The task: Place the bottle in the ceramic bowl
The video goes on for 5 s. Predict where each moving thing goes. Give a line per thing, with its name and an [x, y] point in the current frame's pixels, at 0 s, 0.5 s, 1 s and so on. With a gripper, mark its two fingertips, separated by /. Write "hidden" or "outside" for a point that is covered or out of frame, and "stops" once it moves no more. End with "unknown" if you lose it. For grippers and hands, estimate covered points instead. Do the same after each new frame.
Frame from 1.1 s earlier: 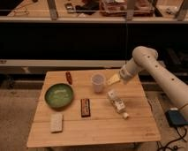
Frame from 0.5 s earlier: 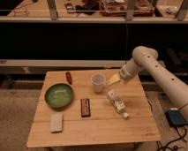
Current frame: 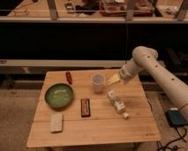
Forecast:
clear plastic bottle with white cap: [117, 103] [117, 103] [117, 103] [117, 103] [117, 103] [117, 103] [117, 103] [116, 103] [116, 100] [113, 90] [98, 85]
robot's right gripper: [123, 84]/[108, 86] [123, 84]/[108, 86] [126, 82]/[111, 87] [124, 87]/[108, 93] [124, 91]/[110, 99] [125, 95]/[111, 102] [124, 100]/[114, 105] [117, 105]/[114, 107] [114, 101]/[111, 102] [115, 91]/[113, 92] [101, 84]/[99, 85]

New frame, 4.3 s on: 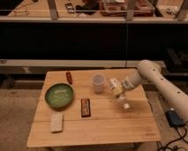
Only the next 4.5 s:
clear plastic bottle with white cap: [119, 93] [104, 87] [89, 82] [76, 79] [71, 83] [66, 88] [61, 91] [61, 90] stops
robot's right gripper: [117, 94]/[114, 95] [109, 86]/[106, 88] [88, 81]/[85, 82] [75, 80]/[73, 82] [69, 81]/[66, 83] [63, 92]/[61, 94] [60, 93]/[57, 94] [58, 92]/[55, 93] [61, 91]/[54, 94] [63, 90]/[53, 94]

